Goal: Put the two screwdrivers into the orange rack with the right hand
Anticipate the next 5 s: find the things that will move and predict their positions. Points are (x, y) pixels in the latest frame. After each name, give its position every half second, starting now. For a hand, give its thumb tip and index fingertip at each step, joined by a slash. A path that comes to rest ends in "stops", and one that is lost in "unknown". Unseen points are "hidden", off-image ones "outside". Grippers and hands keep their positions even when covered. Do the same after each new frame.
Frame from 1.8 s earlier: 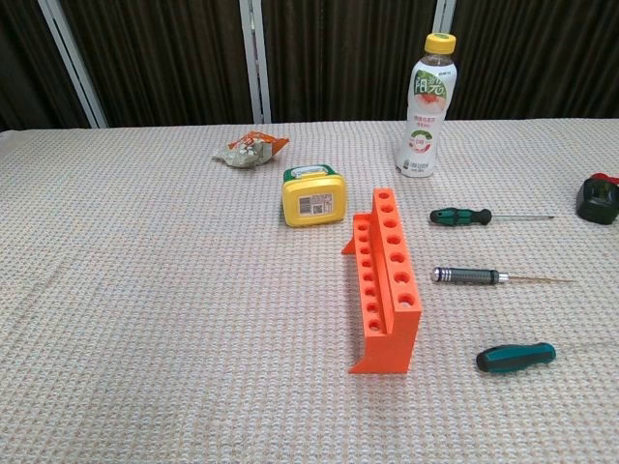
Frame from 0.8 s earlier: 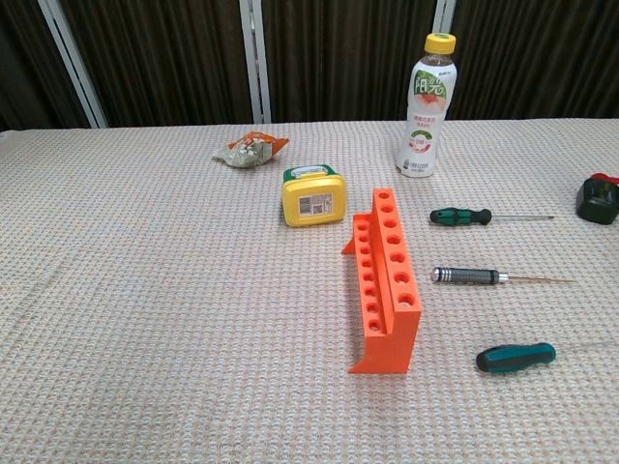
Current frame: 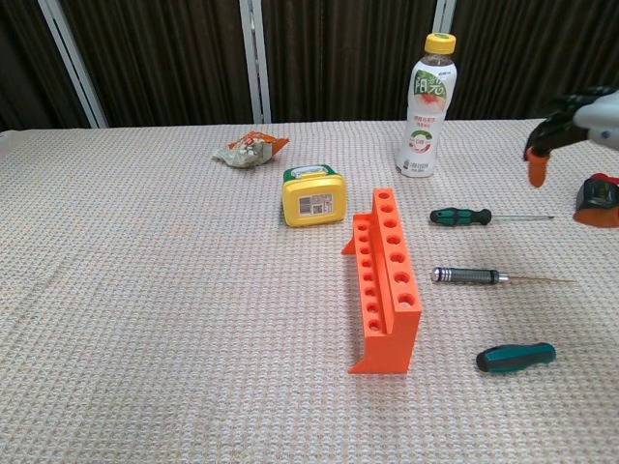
grey metal-handled screwdriver: (486, 276) (486, 276) (486, 276) (486, 276) (486, 277) (486, 278) (488, 279) (477, 266) (466, 227) (459, 186) (453, 139)
right robot hand: (576, 217)/(537, 184) (490, 246)/(461, 225) (462, 266)/(437, 249) (459, 280)/(438, 266) (464, 285)/(444, 272) (466, 289)/(449, 276) (462, 293)/(445, 278) (461, 280)/(444, 268) (460, 218)/(442, 206) (462, 158)/(444, 144) (466, 97)/(444, 83)

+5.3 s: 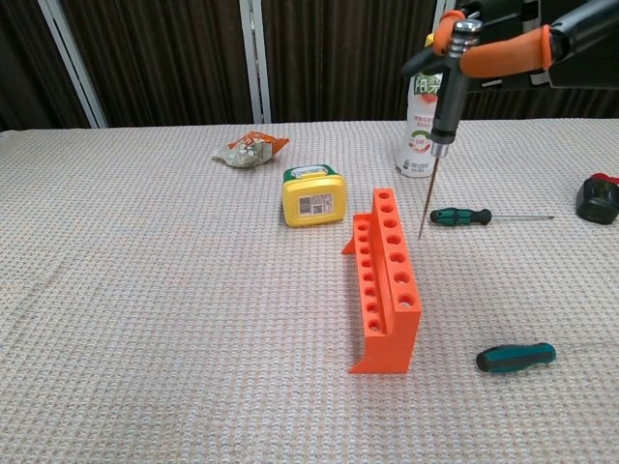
grey metal-handled screwdriver: (445, 114) (427, 139) (420, 164) (417, 189) (411, 224) (409, 251) (403, 264) (402, 267) stops
right robot hand: (464, 64)/(439, 48) (448, 88)/(419, 72) (435, 120)/(411, 104) (431, 147)/(408, 131) (425, 186)/(403, 168) (420, 219)/(399, 200) (409, 230)/(390, 212) (405, 237)/(387, 221) (406, 245)/(382, 216) (436, 228)/(389, 143) (501, 155)/(466, 119)

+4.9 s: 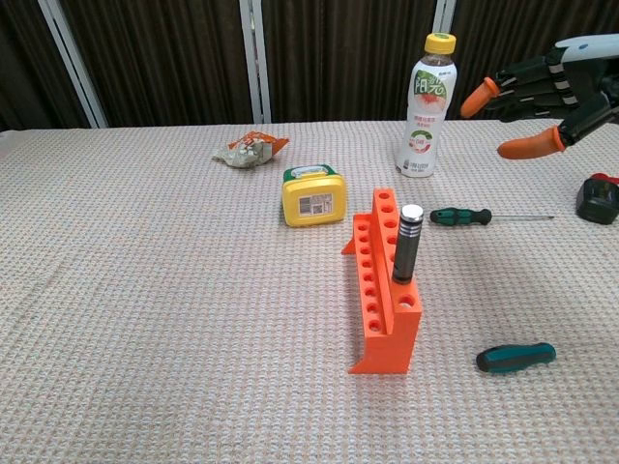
slim green and black screwdriver: (477, 217) (477, 217) (477, 217) (477, 217) (477, 217) (478, 221) (482, 223) (490, 218) (495, 183) (494, 100) (472, 83)
right robot hand: (501, 151)/(464, 113) (499, 172)/(472, 142) (477, 191)/(450, 165) (474, 214)/(446, 189) (473, 225)/(446, 206) (477, 233)/(455, 217) (480, 232)/(463, 217) (486, 226)/(469, 212) (495, 188)/(484, 154) (497, 99)/(485, 85) (479, 78)/(465, 62)

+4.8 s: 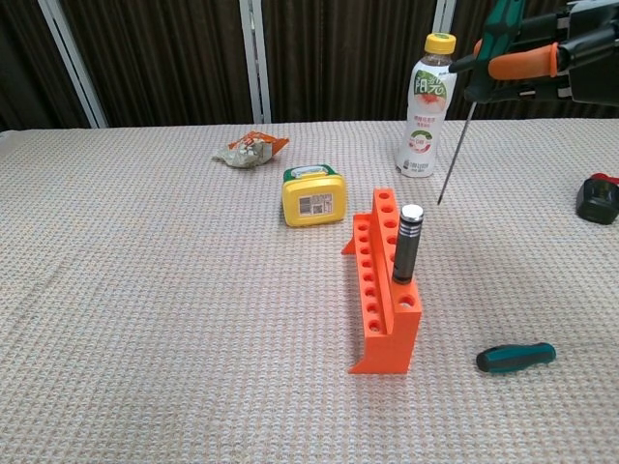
slim green and black screwdriver: (483, 74) (456, 95) (433, 107) (427, 108) (436, 105) (428, 126) (409, 165) (387, 192) (384, 180) (386, 171) (385, 180)
right robot hand: (491, 68)/(477, 53) (461, 94)/(447, 74) (441, 107)/(428, 87) (436, 108)/(424, 89) (443, 105)/(430, 86) (435, 125)/(421, 105) (415, 165)/(399, 144) (386, 193)/(375, 157) (383, 180)/(376, 147) (385, 170)/(383, 143) (382, 179)/(381, 153)

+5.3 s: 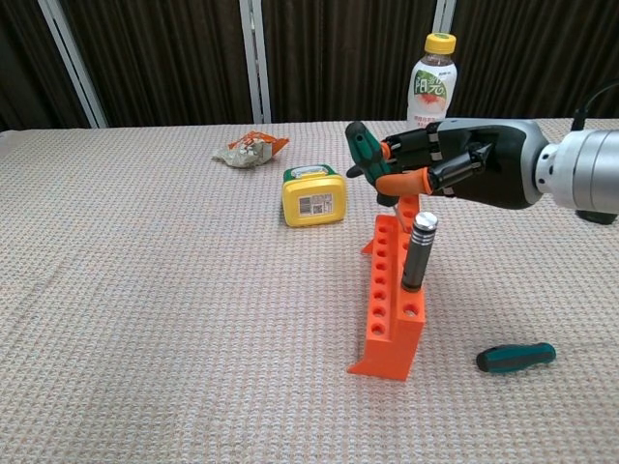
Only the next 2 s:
slim green and black screwdriver: (381, 185) (382, 211) stops
right robot hand: (378, 185)/(374, 158) (383, 174)/(351, 146) (429, 142)/(393, 114) (480, 116)/(444, 89) outside

